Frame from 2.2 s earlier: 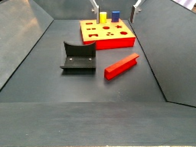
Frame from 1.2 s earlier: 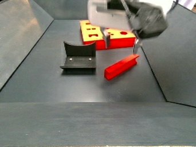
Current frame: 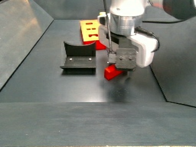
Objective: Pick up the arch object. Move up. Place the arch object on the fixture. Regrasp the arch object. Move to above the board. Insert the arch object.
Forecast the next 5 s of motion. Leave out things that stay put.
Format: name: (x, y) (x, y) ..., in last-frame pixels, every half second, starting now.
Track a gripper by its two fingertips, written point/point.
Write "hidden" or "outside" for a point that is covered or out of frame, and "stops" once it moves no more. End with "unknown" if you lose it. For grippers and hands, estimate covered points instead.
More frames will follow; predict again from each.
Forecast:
red arch block: (121, 66) (121, 65) (121, 64) (121, 60) (123, 51) (124, 39) (124, 26) (123, 9) (107, 3) (99, 6) (92, 9)
gripper: (111, 63)/(127, 74) (117, 67)/(124, 72) (117, 65)/(124, 70) (116, 62)/(123, 67) (118, 53)/(125, 58) (118, 43)/(126, 47) (120, 29)/(129, 34) (117, 13)/(127, 17) (103, 7)/(115, 10) (91, 7)/(104, 8) (86, 12)/(99, 12)

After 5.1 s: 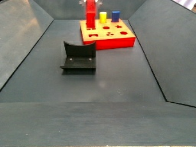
red arch block: (91, 10) (87, 14) (82, 18) (80, 27) (80, 40) (79, 45) stops
gripper: (84, 14)/(96, 14) (76, 14)/(88, 15) (73, 13)/(84, 14) (75, 27)/(85, 27) (74, 45)/(84, 45) (74, 47)/(84, 47) (67, 42)/(89, 42) (64, 26)/(88, 26) (61, 6)/(86, 5) outside outside

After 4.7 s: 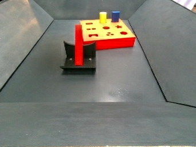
red arch block: (79, 45) (79, 45) (79, 45) (79, 45) (79, 45) (79, 45) (79, 45) (79, 45) (79, 41) (75, 24) (71, 6)
gripper: outside outside outside outside outside outside (66, 19)/(90, 18) (68, 35)/(90, 34) (74, 33)/(84, 32) (70, 15)/(81, 15) outside

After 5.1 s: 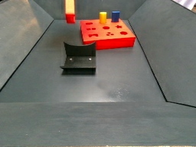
red arch block: (70, 2) (85, 1) hidden hidden hidden hidden (100, 2) (95, 5) (94, 8) (94, 12) (94, 16)
gripper: outside outside outside outside outside outside outside outside outside (93, 7)/(95, 10) (95, 6)/(97, 9)

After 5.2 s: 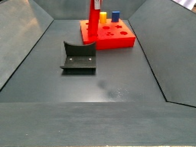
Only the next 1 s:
red arch block: (94, 17) (96, 21) (98, 24)
red board with shaped holes: (107, 34) (109, 34) (111, 34)
gripper: (95, 6)/(97, 9) (100, 11)/(101, 14) (97, 16)/(97, 19)

